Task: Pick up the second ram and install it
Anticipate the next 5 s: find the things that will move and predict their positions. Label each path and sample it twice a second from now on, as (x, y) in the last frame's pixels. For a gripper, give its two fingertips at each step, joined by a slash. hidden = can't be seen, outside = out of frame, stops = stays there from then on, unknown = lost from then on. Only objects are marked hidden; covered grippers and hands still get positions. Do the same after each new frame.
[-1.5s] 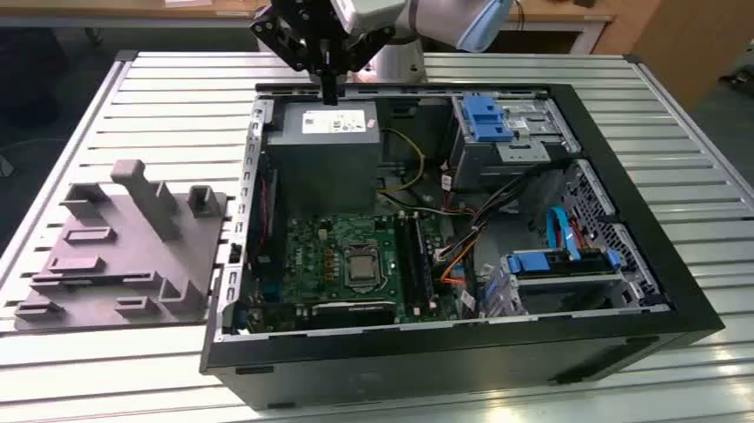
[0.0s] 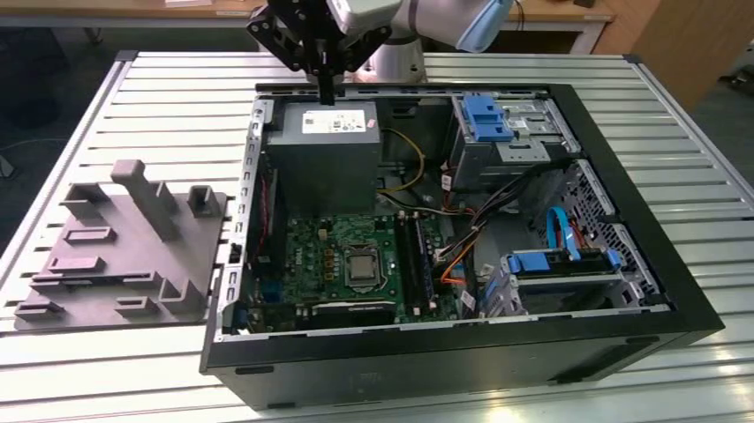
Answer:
gripper: (330, 107)/(330, 107) (323, 107)/(323, 107) (314, 107)/(314, 107) (306, 107)/(306, 107) (298, 108)/(298, 108) (289, 108)/(289, 108) (280, 108)/(280, 108) (272, 108)/(272, 108) (264, 108)/(264, 108) (256, 108)/(256, 108) (247, 109)/(247, 109)

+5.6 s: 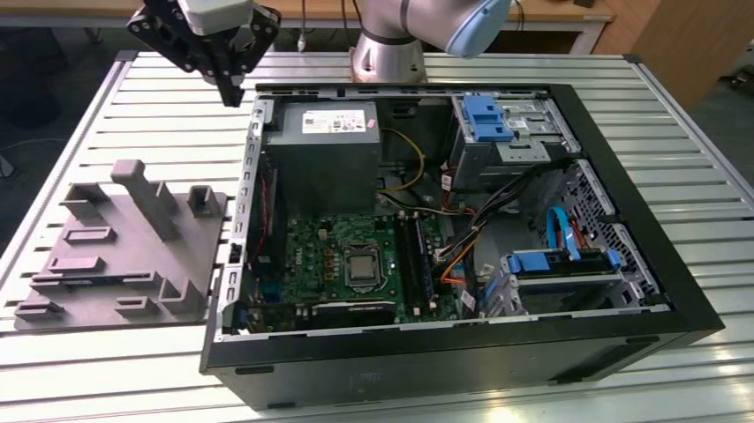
gripper: (237, 109)/(237, 109) (226, 109)/(226, 109) (214, 109)/(214, 109) (203, 110)/(203, 110) (197, 111)/(197, 111) (191, 113)/(191, 113) (187, 117)/(187, 117) (183, 120)/(183, 120) (178, 122)/(178, 122) (173, 125)/(173, 125) (167, 128)/(166, 128)

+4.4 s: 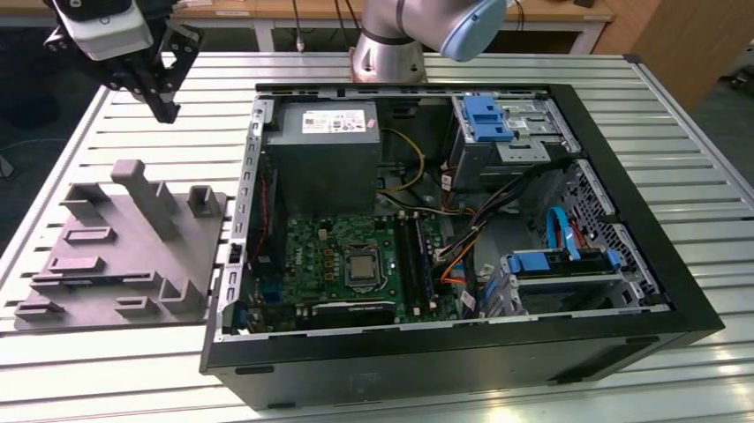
gripper: (174, 125)/(174, 125) (168, 128)/(168, 128) (162, 131)/(162, 131) (157, 134)/(157, 134) (151, 137)/(151, 137) (145, 139)/(145, 139) (138, 141)/(138, 141) (131, 144)/(131, 144) (122, 147)/(122, 147) (114, 150)/(113, 150) (104, 154)/(104, 154)

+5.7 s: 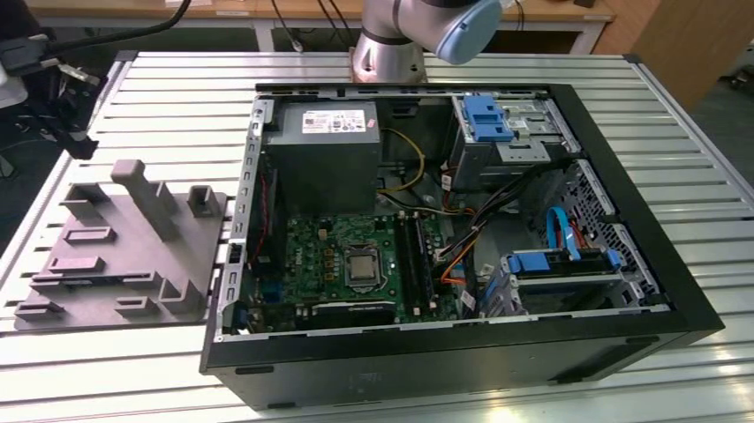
gripper: (91, 161)/(91, 161) (82, 167)/(82, 167) (74, 173)/(74, 173) (67, 180)/(67, 180) (64, 189)/(64, 189) (62, 198)/(62, 198) (58, 209)/(58, 209) (56, 219)/(55, 219) (55, 226)/(55, 226) stops

